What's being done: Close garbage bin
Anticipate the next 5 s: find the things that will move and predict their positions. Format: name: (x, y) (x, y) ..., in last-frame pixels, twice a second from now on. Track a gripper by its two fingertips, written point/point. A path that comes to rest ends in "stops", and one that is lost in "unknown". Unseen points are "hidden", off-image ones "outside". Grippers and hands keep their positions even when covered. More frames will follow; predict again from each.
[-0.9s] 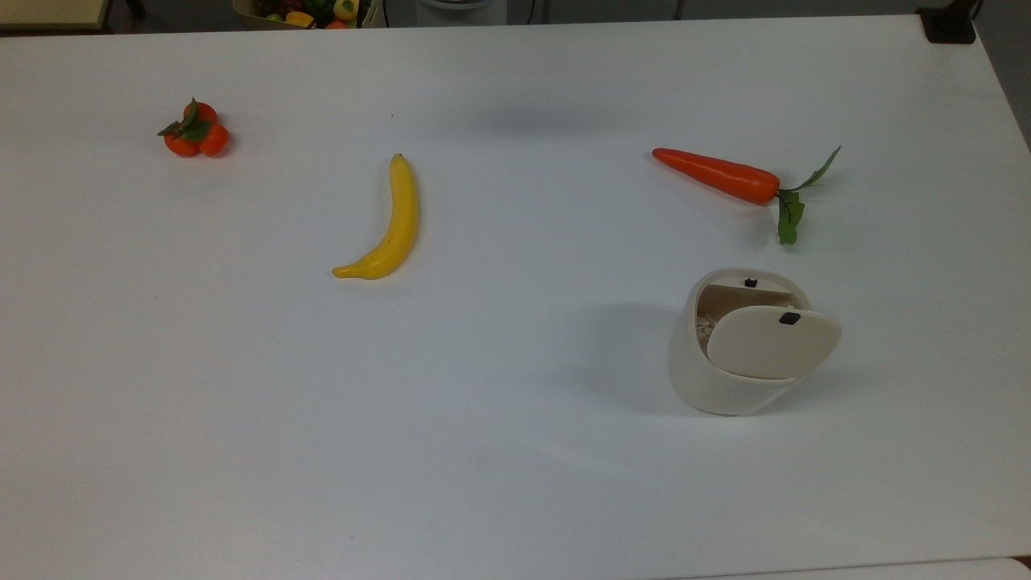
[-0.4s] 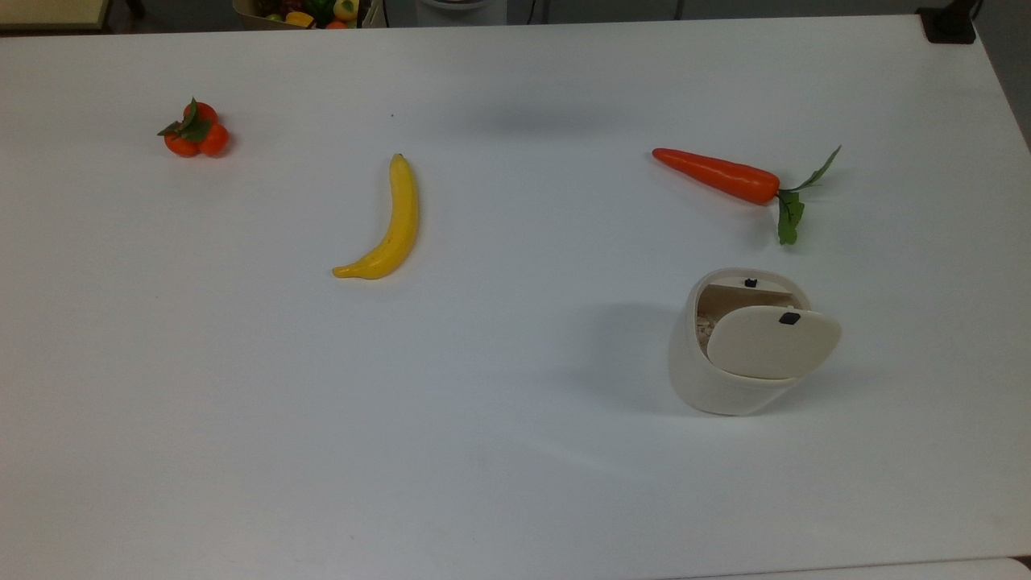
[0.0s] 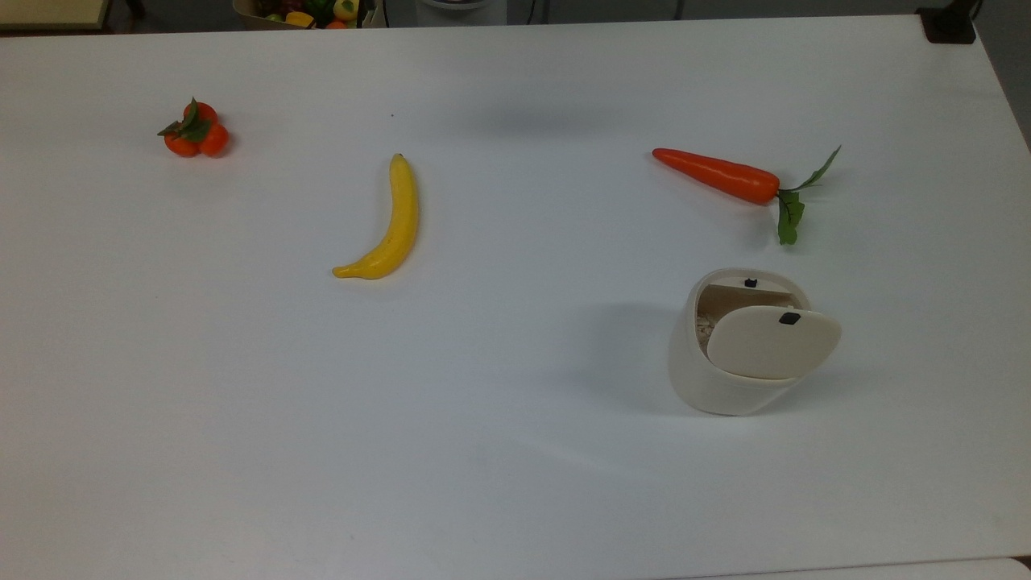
white garbage bin lid: (772, 342) (772, 342) (772, 342) (772, 342) (772, 342) (772, 342) (772, 342) (772, 342) (770, 337) (764, 329) (758, 324)
gripper: (374, 7)/(462, 1) (421, 16)/(431, 15) (443, 34)/(444, 33) (483, 100)/(485, 99) (595, 189)/(596, 189) (692, 272)/(696, 272) (769, 327)/(772, 326) (768, 338)/(772, 338) (776, 330)/(779, 329) (759, 307)/(762, 306) (758, 294)/(761, 293)

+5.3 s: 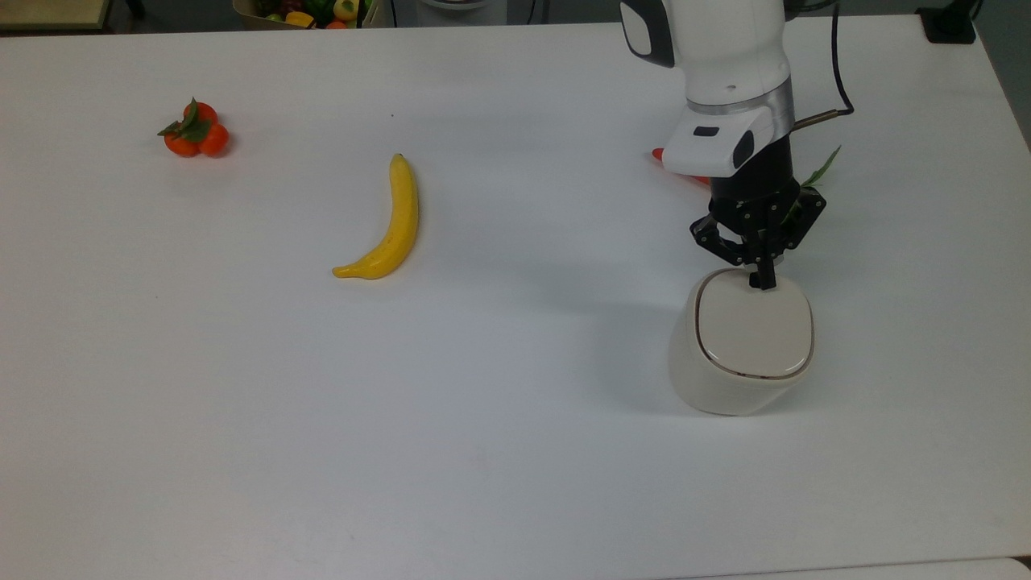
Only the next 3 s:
gripper: (767, 288)/(770, 287) (764, 290)/(766, 289) (763, 290)/(766, 289) (711, 264)/(733, 259) (571, 104)/(663, 97) (464, 4)/(557, 10) outside

